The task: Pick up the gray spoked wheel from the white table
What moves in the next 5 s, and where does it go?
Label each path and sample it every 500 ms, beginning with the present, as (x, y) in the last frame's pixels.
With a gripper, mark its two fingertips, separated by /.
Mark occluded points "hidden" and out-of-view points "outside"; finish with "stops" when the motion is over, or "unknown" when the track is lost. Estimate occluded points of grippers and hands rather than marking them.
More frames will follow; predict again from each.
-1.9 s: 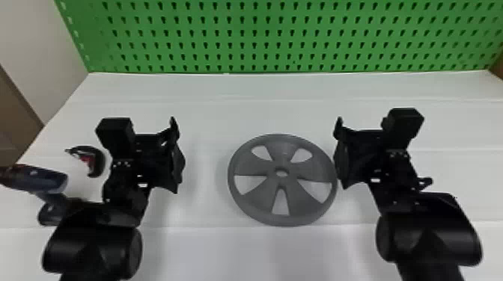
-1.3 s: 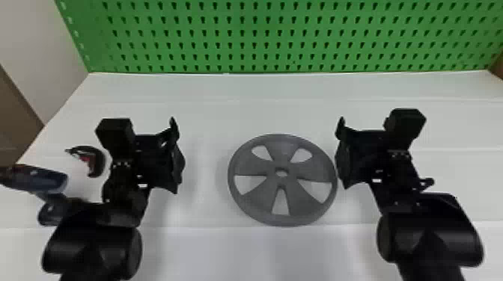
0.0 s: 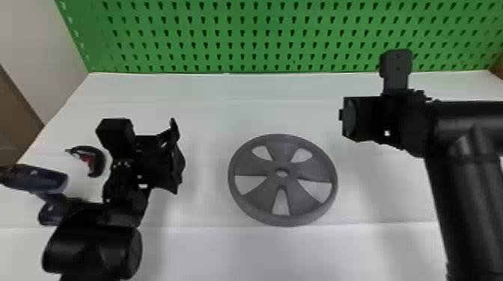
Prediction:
robot's left gripper: (136, 122)/(176, 122) (137, 124)/(177, 124) (139, 126)/(179, 127) (142, 125)/(182, 127) (143, 125)/(182, 127) (143, 124)/(182, 126) (144, 125)/(183, 127) (145, 127)/(184, 130) stops
robot's right gripper: (345, 115)/(386, 114) (346, 131)/(387, 129) (348, 142)/(387, 142) (348, 153)/(386, 153) (351, 162)/(388, 161) (351, 167)/(388, 163) (349, 165)/(387, 161) (328, 163)/(367, 167) (322, 168)/(361, 175) stops

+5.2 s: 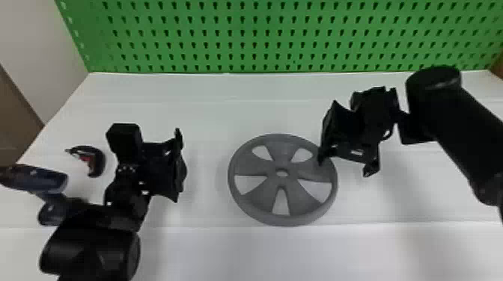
robot's right gripper: (324, 167)/(363, 176) (319, 168)/(358, 179) (318, 176)/(357, 187) (314, 183)/(353, 194) (317, 182)/(357, 192) (318, 186)/(358, 195) (317, 186)/(357, 195) (320, 189)/(349, 197) (324, 190)/(347, 195) (331, 194)/(337, 195) (331, 194)/(335, 196)

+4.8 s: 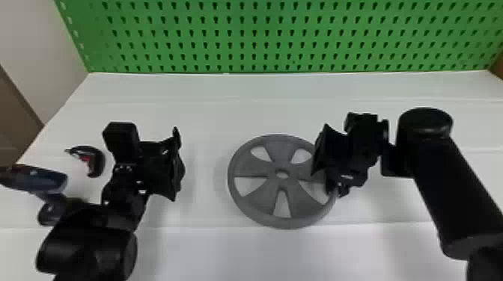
gray spoked wheel: (282, 181) (283, 177) (288, 162) (293, 147) (293, 131) (293, 106) (298, 91) (300, 84) (298, 85) (296, 90) (297, 94)
robot's left gripper: (139, 129)/(178, 131) (140, 129)/(179, 131) (139, 130)/(178, 131) (138, 131)/(177, 132) (138, 130)/(177, 131) (135, 129)/(174, 130) (131, 125)/(171, 125) (132, 120)/(172, 120) (134, 118)/(174, 117) stops
robot's right gripper: (331, 195)/(336, 196) (331, 194)/(336, 195) (337, 176)/(341, 177) (342, 163)/(347, 164) (345, 150)/(350, 151) (338, 118)/(342, 120) (343, 102)/(347, 103) (351, 85)/(356, 86) (347, 88)/(352, 88) (347, 90)/(352, 90) (348, 92)/(353, 92)

